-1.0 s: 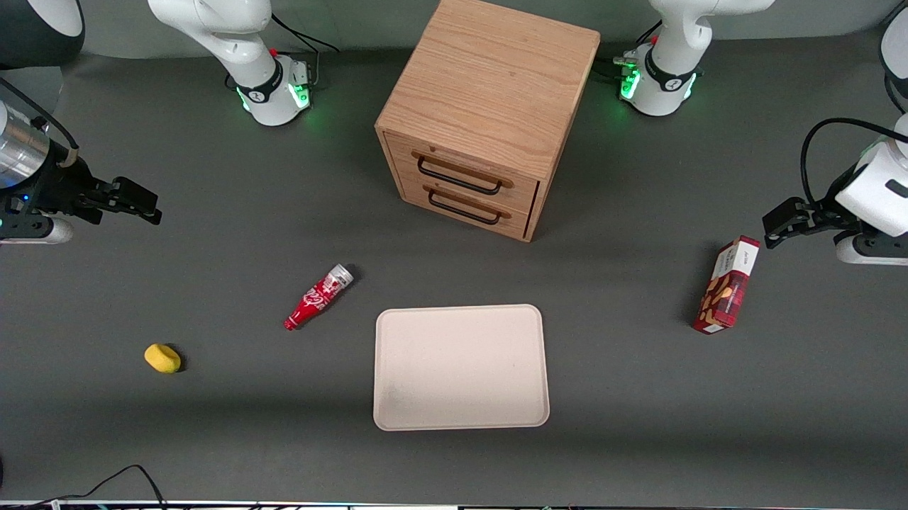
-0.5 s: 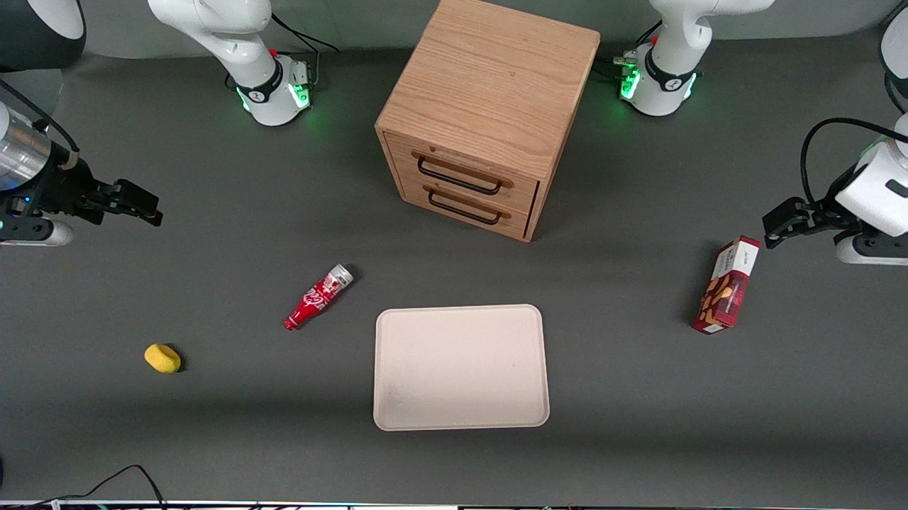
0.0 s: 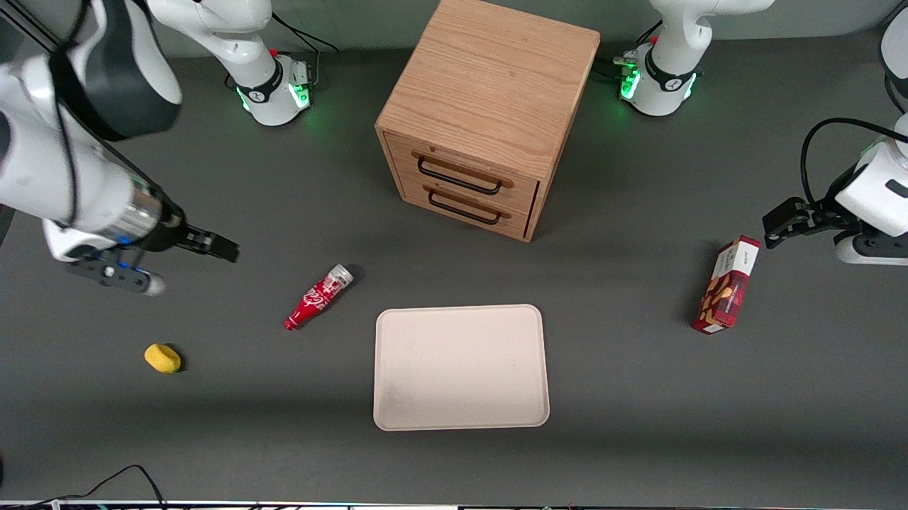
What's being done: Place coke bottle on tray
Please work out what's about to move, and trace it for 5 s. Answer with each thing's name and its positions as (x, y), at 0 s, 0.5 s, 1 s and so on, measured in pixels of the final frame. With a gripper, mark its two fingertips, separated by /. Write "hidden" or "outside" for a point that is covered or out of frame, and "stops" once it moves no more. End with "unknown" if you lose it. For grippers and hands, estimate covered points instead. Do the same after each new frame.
red coke bottle: (319, 296) (319, 296) (319, 296) (318, 299) (315, 305) (312, 311) (323, 329) (370, 341) (394, 348) stops
gripper: (190, 244)/(235, 257) (264, 267)/(296, 293) (305, 280)/(329, 308) (313, 284)/(334, 310) (318, 290)/(331, 306) (312, 302)/(326, 318) (296, 328)/(316, 341) (352, 348)/(377, 349) (385, 346)/(407, 343) (387, 347)/(409, 345) (379, 357)/(401, 356)

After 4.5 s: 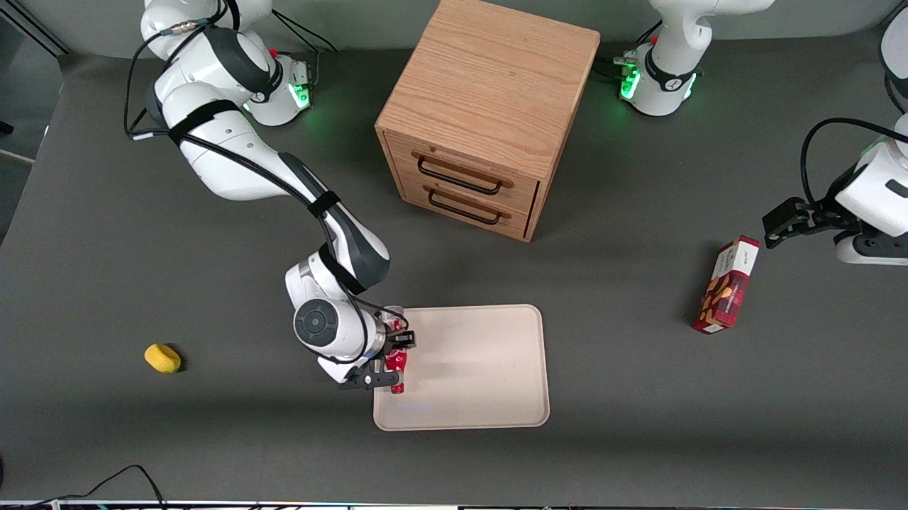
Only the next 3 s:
red coke bottle: (396, 350) (396, 354) (396, 358) (396, 361) (409, 360) (422, 358) (428, 357)
gripper: (386, 348)/(408, 345) (379, 358)/(401, 356) (379, 360)/(406, 358) (373, 360)/(410, 357) (365, 366)/(403, 364) (322, 350)/(364, 349) (214, 290)/(261, 295)

